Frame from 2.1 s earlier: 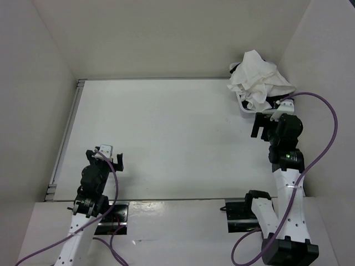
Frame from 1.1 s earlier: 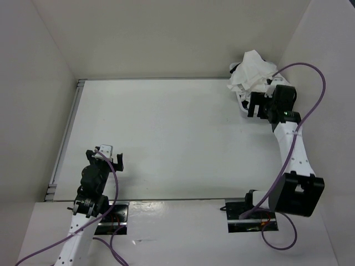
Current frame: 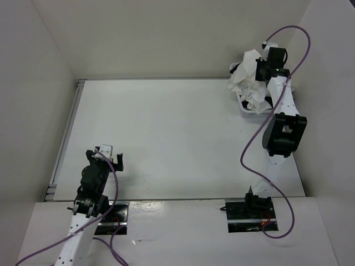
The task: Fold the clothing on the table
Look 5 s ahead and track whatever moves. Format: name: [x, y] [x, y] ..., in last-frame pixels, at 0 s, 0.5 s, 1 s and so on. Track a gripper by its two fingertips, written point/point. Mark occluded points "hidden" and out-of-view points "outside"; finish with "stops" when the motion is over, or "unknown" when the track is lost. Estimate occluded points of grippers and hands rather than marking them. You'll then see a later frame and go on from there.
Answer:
white pleated skirt: [256, 82] [217, 116] [181, 147] [174, 151] [172, 152] [171, 152] [171, 152] [171, 152] [171, 152] [172, 149] [173, 133]
robot's left gripper: [103, 150]/[121, 153] [103, 150]/[121, 153] [103, 150]/[121, 153] [103, 150]/[121, 153] [103, 150]/[121, 153] [86, 130]/[110, 133] [76, 109]/[101, 111] [82, 129]/[102, 130] [75, 133]/[96, 132] [84, 136]/[103, 135] [85, 135]/[104, 134]
robot's right gripper: [258, 75]/[258, 75] [214, 53]/[214, 53] [198, 122]/[209, 110] [233, 134]/[250, 124] [246, 130]/[266, 125] [243, 130]/[261, 125] [229, 132]/[245, 124] [204, 135]/[215, 123] [189, 146]/[197, 133] [184, 149]/[184, 149] [179, 93]/[179, 93]

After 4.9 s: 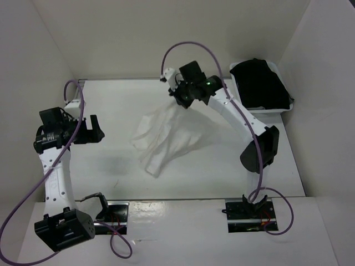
white pleated skirt: [172, 135] [175, 125] [170, 135] [170, 135] [170, 135] [170, 135] [170, 132] [170, 129] [170, 127] stops
robot's left gripper: [85, 135]/[104, 134] [84, 134]/[103, 134] [86, 133]/[105, 134] [129, 133]/[140, 147] [164, 143]/[168, 159] [169, 147]/[173, 163] [168, 144]/[173, 158] [164, 141]/[170, 153] [165, 146]/[166, 150] [163, 147]/[163, 147] [161, 139]/[162, 142]
robot's right gripper: [178, 104]/[178, 104] [153, 153]/[155, 134] [193, 131]/[202, 116] [223, 127]/[237, 118] [237, 127]/[252, 121] [237, 129]/[253, 124] stops

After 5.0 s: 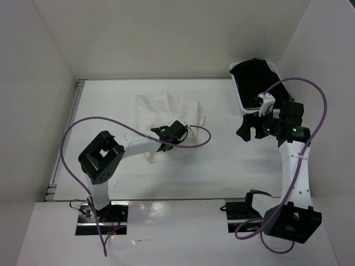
white pleated skirt: [169, 125] [169, 124] [170, 123] [170, 121] [170, 119] [169, 118] [168, 118] [167, 118] [167, 118] [171, 118] [180, 117]
robot's left gripper: [161, 138]/[163, 142] [160, 137]/[165, 148] [163, 141]/[165, 145] [166, 143]/[166, 143] [163, 140]/[163, 140] [144, 126]/[148, 129] [122, 124]/[138, 132] [80, 125]/[100, 124] [79, 134]/[98, 131] [81, 134]/[99, 131] [82, 134]/[101, 132]
robot's right gripper: [237, 132]/[253, 126] [238, 132]/[254, 126] [238, 132]/[254, 126] [239, 132]/[255, 126] [238, 132]/[254, 126] [237, 133]/[252, 127] [211, 141]/[223, 131] [187, 145]/[199, 134] [182, 140]/[192, 134] [191, 111]/[191, 111] [163, 107]/[163, 107]

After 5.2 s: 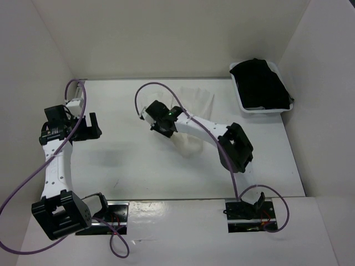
white pleated skirt: [184, 117] [181, 112] [177, 109] [172, 112] [174, 112] stops
robot's left gripper: [82, 134]/[101, 132] [84, 134]/[102, 132] [117, 134]/[132, 140] [117, 133]/[133, 140] [116, 133]/[132, 140] [113, 132]/[129, 138] [111, 132]/[128, 138] [109, 132]/[125, 137] stops
robot's right gripper: [169, 131]/[169, 131] [171, 97]/[171, 97] [187, 107]/[187, 107] [178, 101]/[178, 101] [177, 126]/[188, 113] [195, 109]/[209, 96] [200, 132]/[207, 129] [195, 139]/[200, 137] [195, 132]/[200, 130] [196, 133]/[202, 132] [194, 133]/[198, 132]

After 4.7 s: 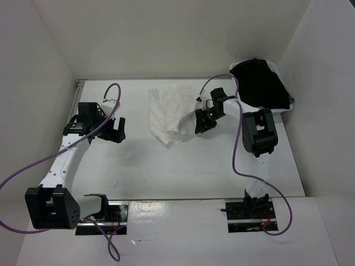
white pleated skirt: [175, 112] [175, 112] [173, 111] [171, 118] [154, 148] [156, 132] [158, 129] [147, 128] [146, 133] [162, 140] [148, 121]
robot's left gripper: [108, 132]/[125, 137] [108, 132]/[124, 137] [108, 132]/[124, 137] [107, 132]/[124, 137] [104, 132]/[121, 136] [104, 132]/[120, 136] [103, 132]/[120, 136] [96, 132]/[114, 134] stops
robot's right gripper: [195, 133]/[200, 132] [193, 133]/[197, 132] [195, 125]/[195, 125] [140, 94]/[140, 94] [146, 93]/[146, 93] [143, 83]/[143, 83] [176, 94]/[176, 94] [143, 95]/[143, 95] [169, 83]/[169, 83] [191, 109]/[191, 109] [147, 82]/[147, 82]

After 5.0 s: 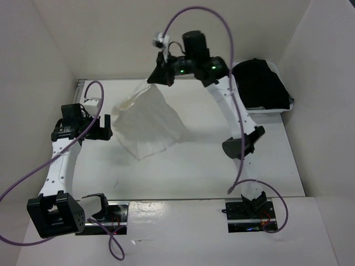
white pleated skirt: [148, 121] [146, 109] [152, 122] [149, 126] [155, 126] [162, 126] [167, 120] [166, 122] stops
robot's left gripper: [94, 131]/[112, 133] [94, 131]/[112, 133] [102, 131]/[119, 135] [138, 137]/[151, 147] [137, 132]/[151, 141] [154, 137]/[155, 138] [146, 111]/[147, 113] [150, 144]/[156, 149] [157, 134]/[166, 146] [160, 126]/[169, 138] [164, 131]/[172, 143]
robot's right gripper: [147, 82]/[147, 82] [176, 106]/[176, 106] [190, 123]/[190, 123] [186, 111]/[186, 111] [195, 113]/[195, 113] [198, 116]/[198, 116] [201, 118]/[201, 118] [202, 118]/[202, 118] [204, 121]/[204, 121] [208, 121]/[208, 121] [209, 121]/[209, 121]

